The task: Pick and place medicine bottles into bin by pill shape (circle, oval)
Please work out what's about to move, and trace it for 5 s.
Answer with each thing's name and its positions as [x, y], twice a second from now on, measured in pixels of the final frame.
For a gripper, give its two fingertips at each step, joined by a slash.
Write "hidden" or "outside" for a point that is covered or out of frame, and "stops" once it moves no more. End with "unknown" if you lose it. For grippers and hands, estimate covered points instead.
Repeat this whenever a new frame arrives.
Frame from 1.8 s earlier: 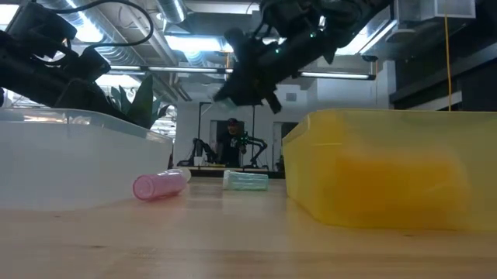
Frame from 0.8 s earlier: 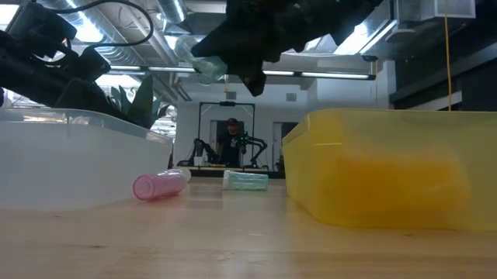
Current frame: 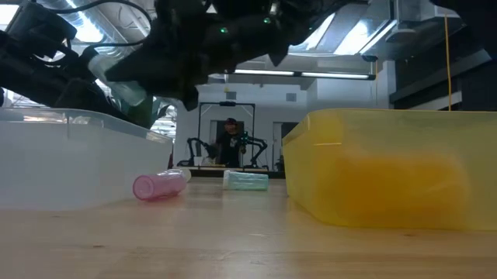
green translucent bottle: [245, 181] [245, 181] [245, 181] [245, 181] [245, 181] [245, 181] [245, 181] [245, 181] [247, 181] [249, 181] [207, 129]
robot's right gripper: [120, 57]/[124, 68] [116, 46]/[125, 70] [147, 63]/[157, 81] [198, 117]/[211, 125] [218, 117]/[230, 129] [228, 122]/[240, 134] [230, 126]/[242, 136] [234, 152]/[244, 160] [229, 159]/[241, 164] [233, 161]/[240, 163] [196, 108]/[203, 110]

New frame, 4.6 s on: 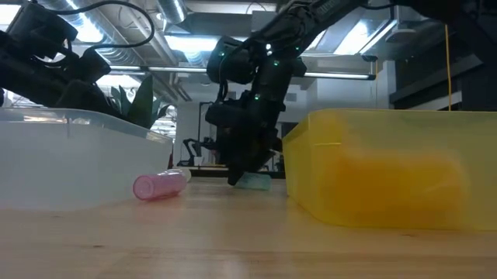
green translucent bottle: [249, 181] [196, 116] [143, 52] [110, 15] [107, 17] hidden hidden hidden hidden hidden hidden
robot's right gripper: [232, 160]/[239, 162] [185, 91]/[192, 94] outside/[124, 1] outside outside outside [99, 1]/[109, 23] [174, 81]/[188, 82] [179, 119]/[193, 123] [180, 139]/[194, 142] [171, 140]/[185, 145]

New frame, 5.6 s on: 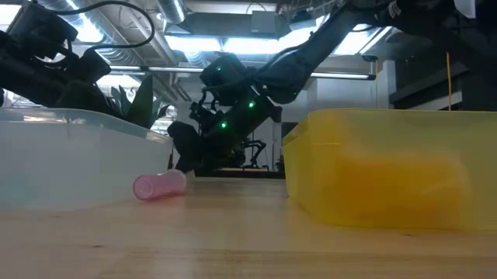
pale bottle with white cap: [180, 175] [180, 175] [180, 175] [179, 166] [177, 138] hidden hidden hidden hidden hidden hidden
robot's right gripper: [177, 157]/[191, 159] [175, 160]/[188, 161] [176, 161]/[187, 161] [179, 154]/[186, 155] [181, 116]/[189, 120] [155, 71]/[161, 80] [125, 18]/[130, 30] [123, 13]/[131, 33] [152, 55]/[159, 72] [181, 73]/[190, 83] [174, 95]/[182, 106]

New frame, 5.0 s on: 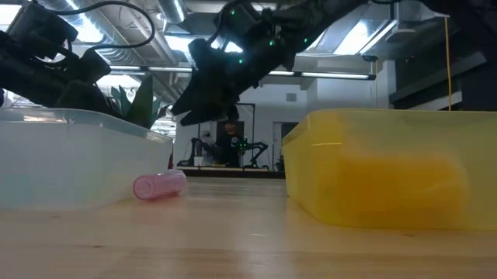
yellow translucent bottle: hidden hidden hidden hidden hidden hidden hidden [168, 121] [162, 102] [137, 80] [113, 59]
robot's left gripper: [133, 126]/[133, 126] [133, 126]/[133, 126] [133, 126]/[133, 126] [133, 126]/[133, 126] [133, 126]/[133, 126] [133, 126]/[133, 126] [133, 126]/[133, 126] [133, 126]/[133, 125] [125, 117]/[123, 115] [123, 93]/[116, 86] [122, 73]/[109, 62]
robot's right gripper: [174, 95]/[182, 106] [162, 123]/[170, 134] [159, 132]/[167, 142] [157, 144]/[161, 154] [158, 155]/[161, 163] [160, 162]/[164, 165] [168, 155]/[172, 157] [173, 109]/[179, 110] [175, 83]/[180, 89] [145, 58]/[151, 67] [130, 44]/[136, 54]

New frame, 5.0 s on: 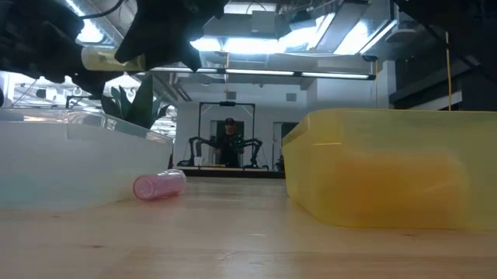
pink translucent bottle: [159, 185] [159, 185] [159, 185] [159, 185] [159, 185] [159, 185] [157, 185] [156, 185] [163, 185] [180, 184] [182, 184]
yellow plastic bin: [396, 169] [396, 169] [396, 169] [396, 169] [396, 169] [396, 169] [396, 169] [396, 169] [398, 169] [408, 169] [412, 170]
robot's left gripper: [122, 73]/[109, 62] [129, 70]/[119, 59] stops
robot's right gripper: [130, 44]/[136, 54] [130, 44]/[136, 54] [126, 39]/[135, 55] [201, 48]/[204, 62] [198, 112]/[196, 121] [192, 142]/[182, 142] [187, 129]/[177, 129] [176, 128]/[164, 126] [180, 150]/[168, 147] [212, 163]/[199, 162] [208, 162]/[198, 161]

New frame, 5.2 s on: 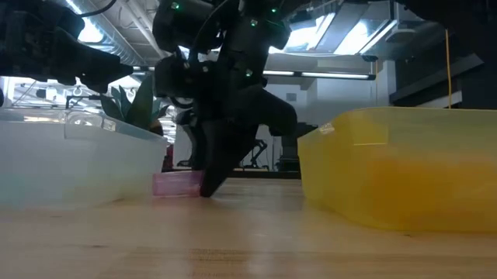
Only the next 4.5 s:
pink translucent bottle: [184, 184] [159, 113] [127, 60] [102, 40] hidden hidden hidden hidden hidden hidden
robot's right gripper: [210, 160]/[202, 160] [226, 101]/[220, 102] [136, 47]/[135, 51] [123, 36]/[124, 42] [126, 38]/[128, 46] [231, 65]/[229, 70] [290, 39]/[288, 45] [419, 55]/[420, 60] [393, 78]/[394, 87] [328, 92]/[337, 101]

